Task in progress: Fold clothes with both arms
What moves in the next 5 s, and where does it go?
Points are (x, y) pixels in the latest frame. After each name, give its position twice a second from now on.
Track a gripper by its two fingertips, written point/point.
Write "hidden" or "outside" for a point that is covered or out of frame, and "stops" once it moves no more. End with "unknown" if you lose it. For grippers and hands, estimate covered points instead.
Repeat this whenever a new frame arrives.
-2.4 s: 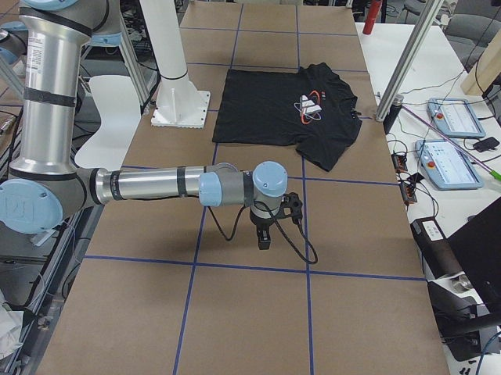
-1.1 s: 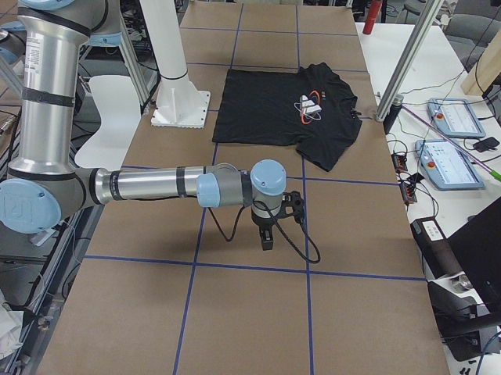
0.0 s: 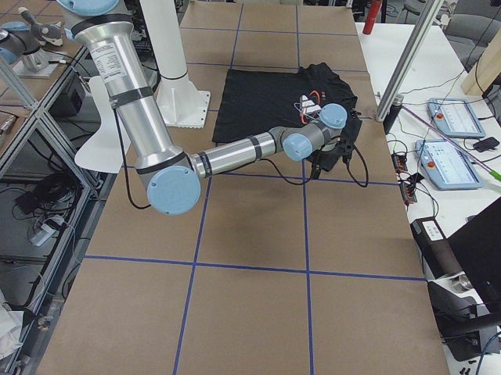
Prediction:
robot's right gripper: (315, 158)/(313, 177) (328, 151)/(325, 167) (331, 155)/(327, 171) (332, 155)/(329, 169) (329, 157)/(326, 170) (327, 160)/(325, 173) (327, 162)/(325, 173) (328, 162)/(327, 173) stops

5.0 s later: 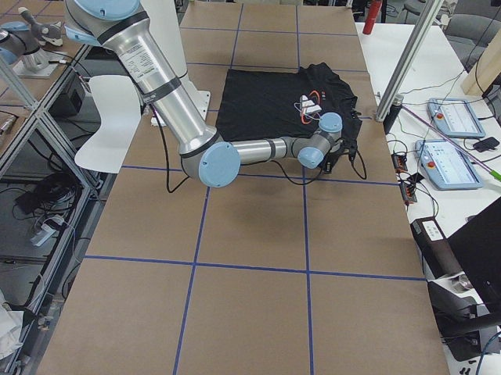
robot's left gripper: outside outside outside outside outside outside outside outside outside (307, 2)/(304, 6) (318, 22)/(314, 26)
robot's right gripper: (329, 165)/(328, 172) (329, 165)/(328, 173) (329, 167)/(328, 170) (329, 161)/(329, 161) (327, 140)/(327, 140) (328, 120)/(328, 120) (327, 117)/(327, 117) (325, 117)/(325, 117) (326, 109)/(324, 116) (317, 92)/(314, 108) (299, 98)/(295, 115)

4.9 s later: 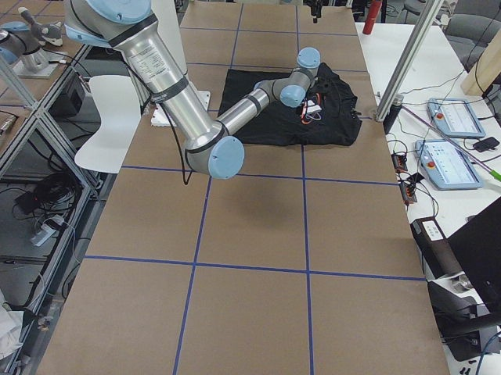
robot's left gripper: (318, 19)/(314, 23) (313, 35)/(308, 40) (312, 42)/(308, 47) (316, 47)/(312, 51) (317, 50)/(315, 54) (322, 53)/(321, 57) (324, 58)/(323, 62) (322, 62)/(322, 65) (322, 64)/(322, 66) (321, 63)/(321, 63) (315, 68)/(315, 68)
robot's right gripper: (302, 97)/(299, 114) (292, 104)/(288, 122) (289, 111)/(285, 129) (287, 116)/(282, 134) (285, 118)/(280, 136) (286, 118)/(281, 137) (285, 123)/(280, 141) (285, 125)/(279, 144) (285, 127)/(279, 145) stops

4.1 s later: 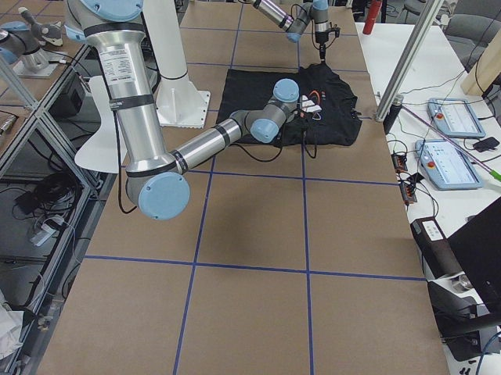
robot's left gripper: (322, 64)/(322, 66) (321, 62)/(321, 62) (315, 70)/(315, 70) (321, 82)/(321, 82) (326, 83)/(326, 83) (330, 84)/(330, 84) (330, 81)/(332, 82) (311, 67)/(312, 67) (297, 57)/(298, 56) stops
robot's right gripper: (285, 127)/(279, 145) (284, 127)/(279, 146) (284, 130)/(278, 148) (284, 132)/(278, 150) (284, 132)/(278, 150) (284, 133)/(278, 150) (284, 130)/(278, 148) (276, 121)/(267, 137) (243, 116)/(231, 129) (222, 122)/(210, 134) (221, 132)/(210, 142)

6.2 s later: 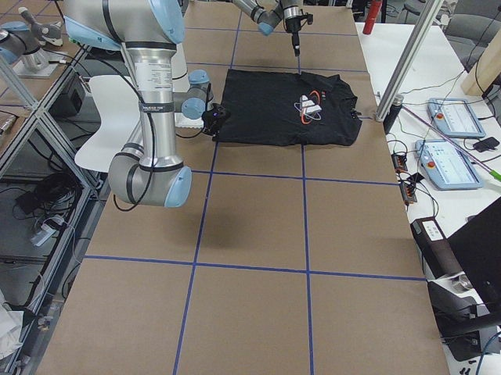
robot's left gripper: (297, 57)/(297, 55) (295, 50)/(297, 48) (291, 46)/(293, 44) (291, 46)/(294, 44) (291, 46)/(294, 44) (291, 47)/(294, 44) (291, 47)/(294, 44) (291, 47)/(294, 45) (288, 50)/(292, 49) (271, 53)/(277, 55) (256, 60)/(261, 64)
robot's right gripper: (217, 138)/(216, 138) (215, 134)/(215, 134) (215, 133)/(209, 138) (214, 130)/(202, 141) (220, 133)/(209, 144) (218, 137)/(210, 144) (217, 137)/(211, 143) (214, 139)/(214, 140) (215, 131)/(215, 131) (212, 127)/(211, 127) (211, 129)/(210, 129)

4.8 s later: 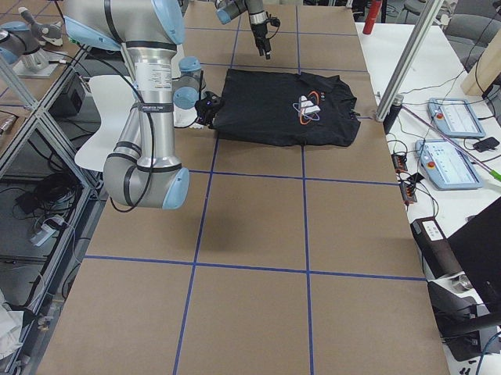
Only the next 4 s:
robot's left gripper: (262, 56)/(268, 60) (250, 62)/(256, 68) (241, 63)/(246, 70) (230, 63)/(236, 69) (226, 65)/(232, 69) (224, 67)/(230, 72) (225, 68)/(230, 72) (226, 70)/(229, 72) (228, 71)/(228, 71)

